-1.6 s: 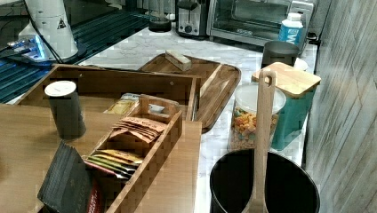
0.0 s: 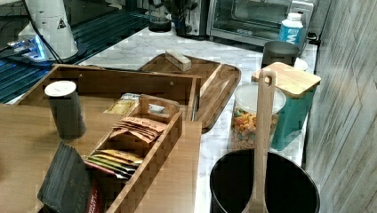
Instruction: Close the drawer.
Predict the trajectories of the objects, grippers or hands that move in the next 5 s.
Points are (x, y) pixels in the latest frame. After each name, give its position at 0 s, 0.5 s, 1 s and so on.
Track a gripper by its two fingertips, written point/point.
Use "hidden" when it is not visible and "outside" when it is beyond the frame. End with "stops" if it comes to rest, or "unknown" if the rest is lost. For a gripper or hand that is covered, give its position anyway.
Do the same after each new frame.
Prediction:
wooden drawer: (112, 99) (112, 99) (112, 99) (110, 102) (107, 106) (102, 116) (96, 126) hidden hidden hidden hidden
robot gripper: (181, 35)/(179, 32) (168, 50)/(167, 47) (154, 65)/(154, 61) (140, 75)/(141, 71) (126, 82)/(127, 78) (131, 90)/(132, 86) (135, 98)/(136, 94) (135, 106)/(136, 102) (131, 115)/(132, 111) stops

